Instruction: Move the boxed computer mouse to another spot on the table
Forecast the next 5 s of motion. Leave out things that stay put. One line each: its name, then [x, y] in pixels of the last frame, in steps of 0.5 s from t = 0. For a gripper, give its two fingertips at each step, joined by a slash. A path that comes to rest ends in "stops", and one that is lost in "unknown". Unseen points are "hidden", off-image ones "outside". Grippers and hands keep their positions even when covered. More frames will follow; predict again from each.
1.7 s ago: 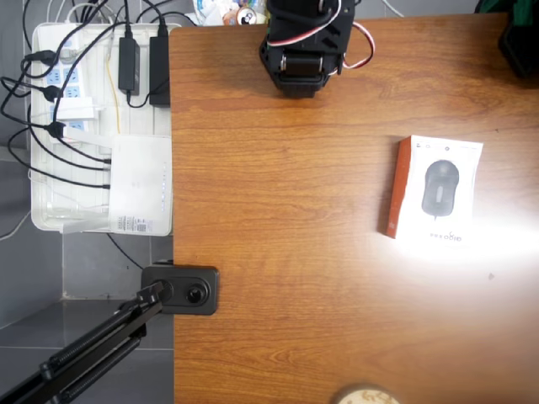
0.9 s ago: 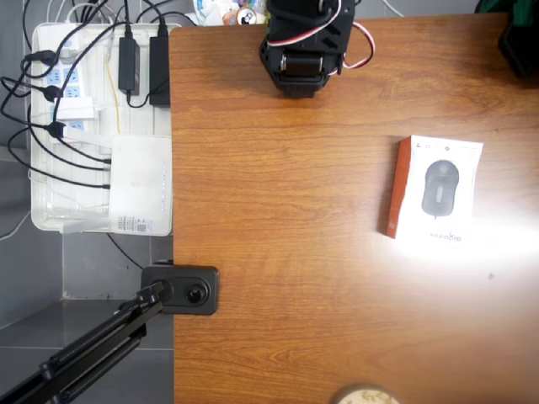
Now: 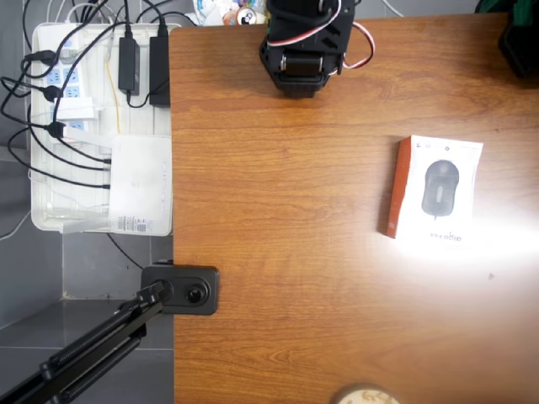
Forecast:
black robot gripper: outside outside outside outside outside outside outside [474, 242]/[429, 215] [475, 208]/[407, 166] [475, 178]/[401, 145] [470, 181]/[398, 151]

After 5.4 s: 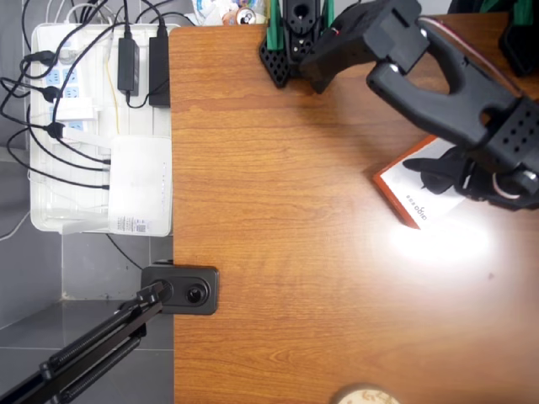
white and orange mouse box: [440, 173] [443, 176] [457, 218] [365, 213] [273, 196] [262, 197] stops
black robot gripper: [465, 194]/[403, 163] [461, 194]/[400, 158] [472, 239]/[410, 197] [370, 244]/[344, 187] [268, 230]/[276, 165] [253, 228]/[267, 168] [252, 277]/[266, 208] [315, 336]/[308, 268] [298, 102]/[298, 100] outside outside

